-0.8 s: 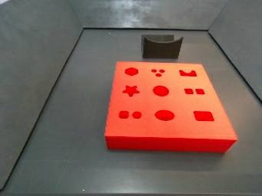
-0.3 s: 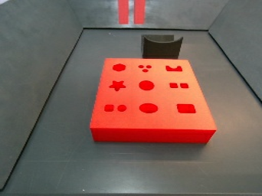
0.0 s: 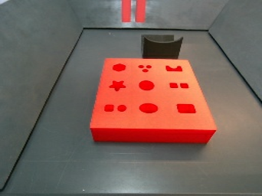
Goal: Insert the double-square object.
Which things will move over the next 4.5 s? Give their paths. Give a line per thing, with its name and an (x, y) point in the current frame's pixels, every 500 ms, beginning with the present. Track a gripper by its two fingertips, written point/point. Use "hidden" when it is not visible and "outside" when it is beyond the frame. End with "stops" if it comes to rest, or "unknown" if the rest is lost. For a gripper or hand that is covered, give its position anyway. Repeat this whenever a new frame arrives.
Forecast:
red double-square peg: (134, 0) (140, 0) (157, 7) (174, 23) (187, 39) (185, 54) (187, 62) (186, 65) (184, 67) (179, 76)
gripper: outside outside outside (185, 16)/(164, 17) (200, 27)/(179, 29) (196, 48)/(176, 49) (198, 55)/(179, 56) (198, 58)/(179, 60) (193, 59)/(175, 60) (188, 71)/(171, 72)

